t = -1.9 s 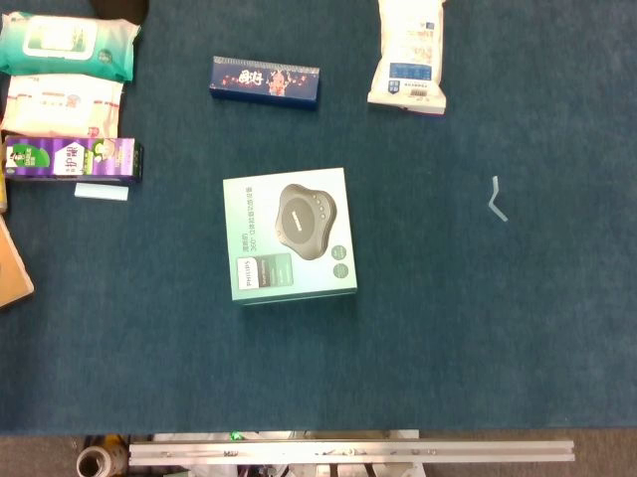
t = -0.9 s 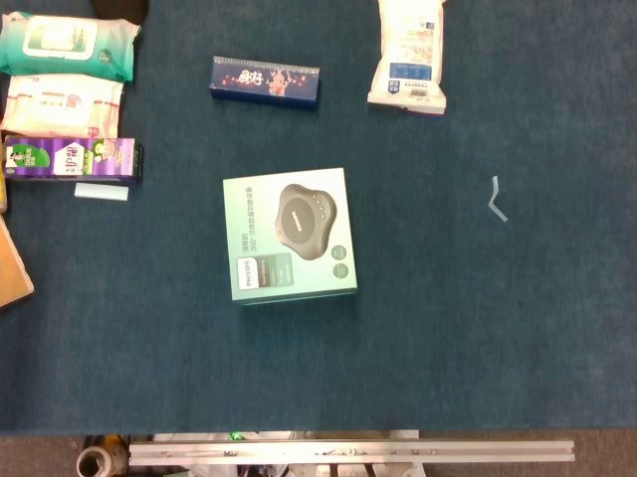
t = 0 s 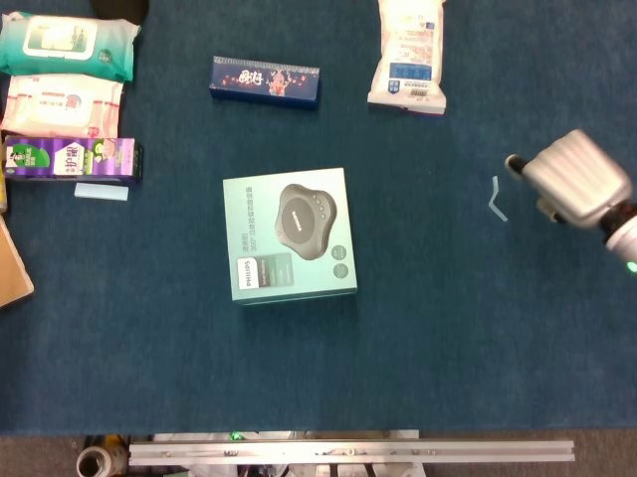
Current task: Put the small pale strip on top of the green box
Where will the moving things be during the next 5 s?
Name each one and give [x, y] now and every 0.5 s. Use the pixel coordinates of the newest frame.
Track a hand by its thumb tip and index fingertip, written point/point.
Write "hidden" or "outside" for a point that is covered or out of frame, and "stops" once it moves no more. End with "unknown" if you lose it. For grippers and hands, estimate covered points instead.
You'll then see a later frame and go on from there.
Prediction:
small pale blue strip: [496, 200] [496, 200] [496, 200] [496, 200] [494, 203] [493, 207] [485, 210] [431, 216] [379, 231] [341, 236] [328, 233]
right robot hand: [540, 202]/[518, 177] [527, 207]/[508, 188] [504, 203]/[486, 188] [501, 208]/[484, 197] [494, 209]/[484, 200] [493, 210]/[487, 204] [485, 210]/[479, 204] [435, 213]/[430, 208] [382, 228]/[377, 223] [344, 234]/[339, 229] [329, 230]/[325, 226]

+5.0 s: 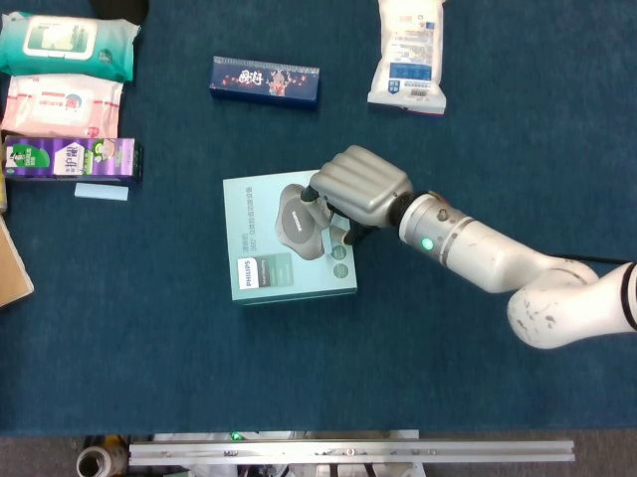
small pale blue strip: [328, 233] [314, 228] [302, 221] [298, 217] stops
left robot hand: outside outside outside outside outside outside outside [122, 206]/[159, 161] [212, 212]/[253, 187] [245, 214]/[284, 192] [267, 222]/[306, 200]
right robot hand: [329, 230]/[325, 226] [319, 228]/[311, 221] [304, 226]/[291, 214] [297, 214]/[283, 204] [316, 194]/[303, 192] [366, 155]/[349, 148] [480, 112]/[452, 88] [572, 111]/[543, 84] [584, 113]/[558, 87] [588, 109]/[562, 82] [603, 106]/[578, 79]

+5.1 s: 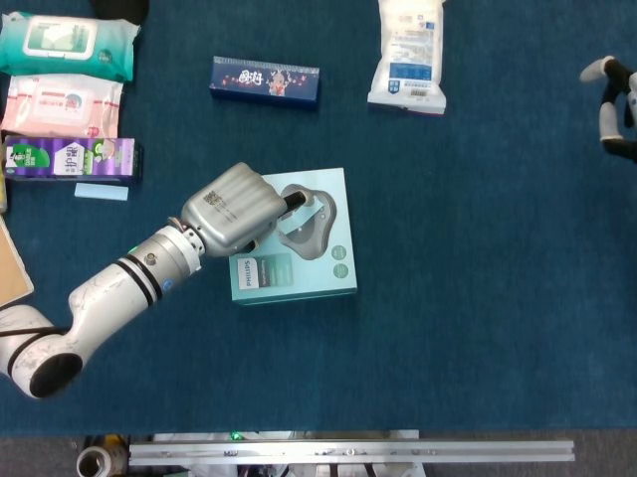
left robot hand: [273, 224]/[312, 202] [269, 227]/[306, 205] [273, 229]/[309, 207] [273, 227]/[310, 205] [274, 226]/[312, 202] [283, 232]/[320, 208] [285, 233]/[322, 210] [283, 235]/[320, 212] [281, 230]/[319, 207] [280, 227]/[318, 203] [278, 220]/[315, 193]
right robot hand: [607, 105]/[582, 78] [614, 105]/[589, 77] [619, 105]/[595, 76] [628, 105]/[604, 75] [633, 104]/[611, 74] [635, 104]/[618, 74] [635, 105]/[623, 74] [635, 106]/[625, 75] [635, 105]/[632, 74] outside outside

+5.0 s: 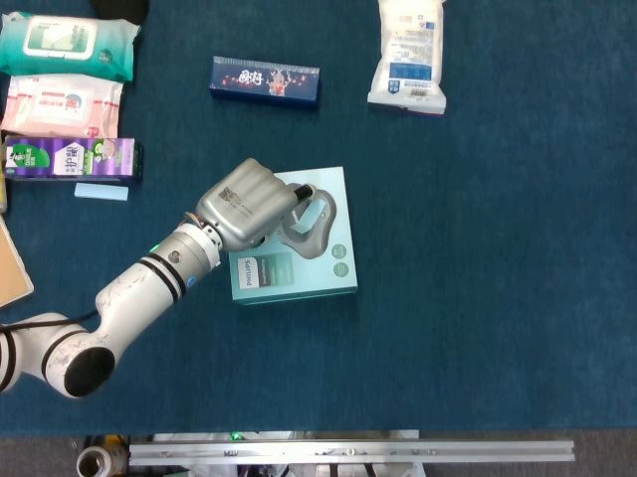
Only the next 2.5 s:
left robot hand: [278, 220]/[315, 193] [287, 227]/[323, 202] [287, 227]/[324, 202] [287, 228]/[323, 202] [245, 185]/[288, 145] [47, 172]/[51, 89]

